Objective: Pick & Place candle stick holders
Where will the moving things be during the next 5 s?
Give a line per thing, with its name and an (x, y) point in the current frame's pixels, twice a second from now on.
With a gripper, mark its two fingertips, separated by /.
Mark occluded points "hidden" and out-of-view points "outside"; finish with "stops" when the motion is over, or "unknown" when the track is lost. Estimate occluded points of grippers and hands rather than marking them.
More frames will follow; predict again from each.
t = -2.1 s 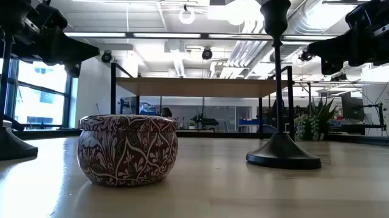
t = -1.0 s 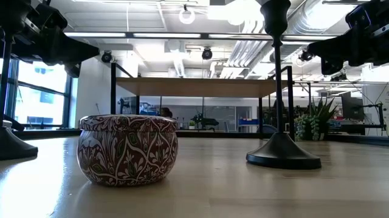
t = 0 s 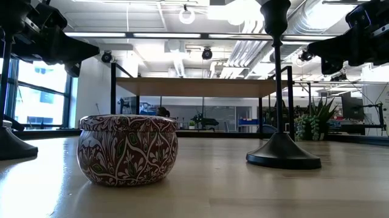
robot's left gripper: (99, 55)/(99, 55) (101, 54)/(100, 52) (105, 56)/(100, 45) (105, 58)/(105, 48) (105, 53)/(102, 41) (104, 24)/(96, 9) (110, 27)/(97, 13) outside (38, 4)/outside (37, 16)/outside (42, 21)/outside
robot's right gripper: (308, 46)/(308, 46) (310, 38)/(309, 39) (315, 21)/(311, 24) (311, 23)/(308, 27) (308, 24)/(306, 27) (290, 25)/(290, 26) (284, 26)/(283, 26) (284, 27)/(284, 27) (284, 32)/(284, 32) (283, 34)/(283, 35) (277, 35)/(277, 35)

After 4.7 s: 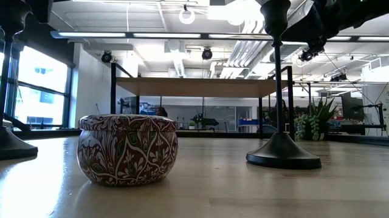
black candlestick holder: (6, 81) (6, 81) (6, 81) (9, 77) (29, 59) (48, 41) hidden hidden (157, 13) (156, 28) (155, 42)
robot's left gripper: (46, 21)/outside (38, 26)/(9, 2) (39, 29)/(11, 8) (34, 41)/(7, 23) (29, 41)/(15, 32) (38, 12)/(37, 11) outside outside outside (149, 10)/(149, 10) (145, 24)/(146, 23)
robot's right gripper: (280, 37)/(280, 37) (279, 32)/(279, 33) (283, 24)/(283, 25) (289, 19)/(289, 19) (291, 15)/(290, 15) (290, 16)/(290, 16) (290, 16)/(290, 16) (290, 15)/(290, 16) (288, 20)/(288, 21) (287, 26)/(287, 27) (288, 31)/(288, 32)

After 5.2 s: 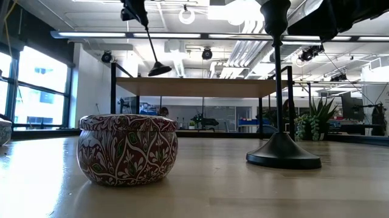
black candlestick holder: (154, 48) (152, 51) (151, 52) (145, 54) stops
robot's left gripper: (145, 24)/(146, 24) (144, 27)/(145, 26) (143, 29)/(143, 29) (140, 37)/(140, 37) (140, 34)/(142, 30) (139, 37)/(142, 30) (138, 35)/(142, 29) (144, 9)/(148, 0) outside outside (32, 21)/(28, 1)

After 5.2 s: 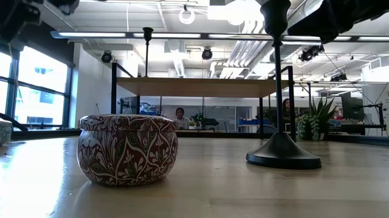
robot's left gripper: (5, 39)/outside (8, 52)/outside (8, 53)/outside (19, 55)/(12, 49) (18, 55)/(14, 50) (3, 59)/outside (20, 64)/(16, 54) (7, 78)/outside outside outside outside

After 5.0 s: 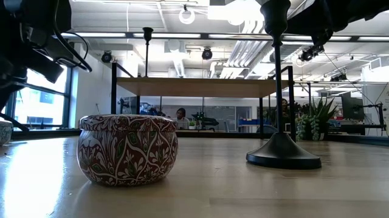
blue patterned candle tin: (2, 133) (2, 133) (2, 133) (2, 133) (2, 130) (17, 79) (31, 29) (84, 13) (115, 35) (147, 34) (150, 51)
robot's left gripper: outside outside outside outside outside (10, 81)/outside (42, 35)/(29, 23) (94, 20)/(86, 4) (118, 38)/(115, 29) (149, 38)/(149, 30) (152, 55)/(151, 50)

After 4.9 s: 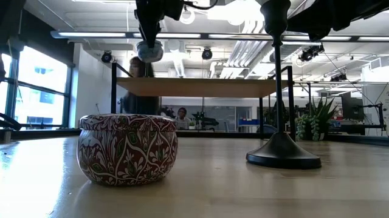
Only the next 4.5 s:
blue patterned candle tin: (150, 51) (150, 50) (150, 52) (151, 56) (151, 60) (148, 69) (147, 71) stops
robot's left gripper: (152, 54)/(151, 48) (151, 53)/(151, 46) (151, 55)/(151, 48) (152, 57)/(152, 51) (153, 63)/(153, 57) (149, 71)/(148, 66) (149, 71)/(147, 68) (148, 71)/(146, 67) (147, 71)/(146, 68) (148, 70)/(149, 68)
robot's right gripper: (284, 27)/(284, 27) (284, 28)/(284, 29) (285, 30)/(284, 30) (285, 31)/(285, 31) (286, 30)/(286, 31) (286, 30)/(286, 30) (286, 30)/(286, 30) (286, 30)/(286, 30) (287, 30)/(286, 30) (288, 34)/(287, 34)

